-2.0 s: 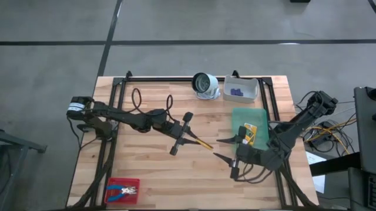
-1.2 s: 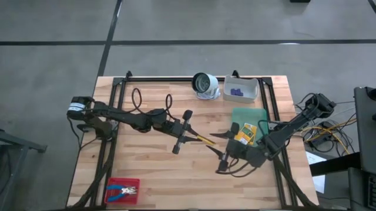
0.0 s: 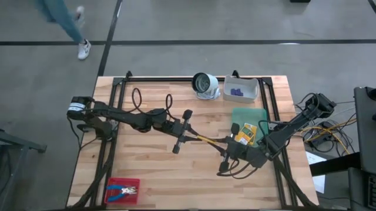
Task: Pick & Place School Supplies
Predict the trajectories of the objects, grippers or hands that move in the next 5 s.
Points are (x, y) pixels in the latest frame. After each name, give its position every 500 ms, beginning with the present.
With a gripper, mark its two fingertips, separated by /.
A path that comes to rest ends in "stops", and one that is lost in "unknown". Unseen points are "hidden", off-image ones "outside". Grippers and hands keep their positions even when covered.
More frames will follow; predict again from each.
yellow school supply pack: (207, 139) (207, 139) (207, 139) (213, 139) (220, 139) (229, 135) (241, 129) (254, 123) (256, 120) (251, 118) (246, 117)
robot's left gripper: (202, 137)/(202, 139) (203, 135)/(202, 139) (204, 131)/(201, 141) (202, 133)/(199, 144) (186, 137)/(182, 146) (177, 139)/(172, 149) (171, 138)/(166, 148) stops
robot's right gripper: (208, 140)/(209, 139) (208, 140)/(209, 139) (208, 140)/(209, 139) (209, 141)/(209, 139) (221, 141)/(222, 140) (229, 136)/(230, 134) (240, 132)/(241, 131) (255, 128)/(256, 127) (256, 123)/(257, 123) (252, 118)/(253, 118) (244, 119)/(245, 119)

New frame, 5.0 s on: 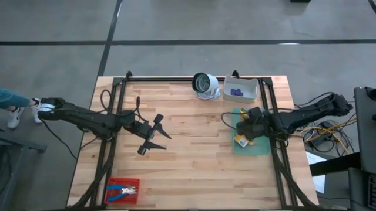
robot's right gripper: (244, 119)/(245, 119) (246, 121)/(247, 120) (244, 121)/(248, 119) (242, 122)/(248, 119) (234, 118)/(239, 115) (213, 121)/(216, 114) (199, 140)/(199, 134) (188, 152)/(188, 148) (183, 150)/(183, 150) (186, 146)/(186, 146) (187, 146)/(187, 146)

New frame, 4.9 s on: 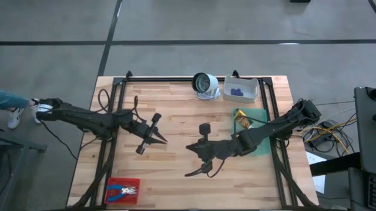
robot's left gripper: (168, 141)/(167, 143) (160, 127)/(160, 127) (155, 130)/(154, 130) (153, 125)/(153, 125) (154, 122)/(154, 122) (153, 122)/(153, 122) (151, 120)/(151, 120) (149, 120)/(149, 120) stops
robot's right gripper: (186, 146)/(186, 146) (192, 143)/(192, 143) (208, 136)/(208, 136) (225, 124)/(225, 124) (230, 122)/(230, 122) (234, 119)/(234, 119) (238, 119)/(238, 119) stops

